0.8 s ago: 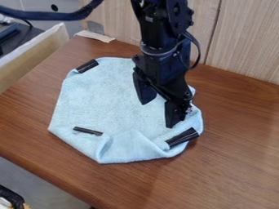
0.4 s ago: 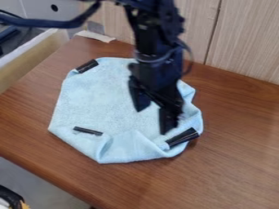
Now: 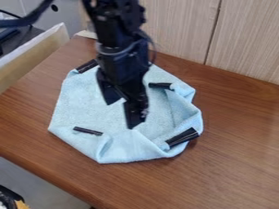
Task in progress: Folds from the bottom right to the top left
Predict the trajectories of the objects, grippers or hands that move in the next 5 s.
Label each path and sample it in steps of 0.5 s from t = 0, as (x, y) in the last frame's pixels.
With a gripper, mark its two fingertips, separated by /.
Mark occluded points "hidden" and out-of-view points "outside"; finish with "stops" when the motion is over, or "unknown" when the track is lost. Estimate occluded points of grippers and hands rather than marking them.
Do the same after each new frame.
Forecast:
light blue cloth: (124, 110) (124, 111) (123, 112) (122, 113) (120, 119) (127, 106) (129, 91) (121, 80) (115, 78) (114, 79) (112, 82)
black robot gripper: (108, 105)/(130, 129) (93, 115)/(102, 143) (92, 127)/(100, 149) (91, 139)/(97, 154) (88, 151)/(94, 163) (101, 116)/(106, 124) (112, 75)/(116, 81) (108, 62)/(112, 66) (100, 68)/(104, 72) (90, 66)/(100, 75) (77, 63)/(95, 77)

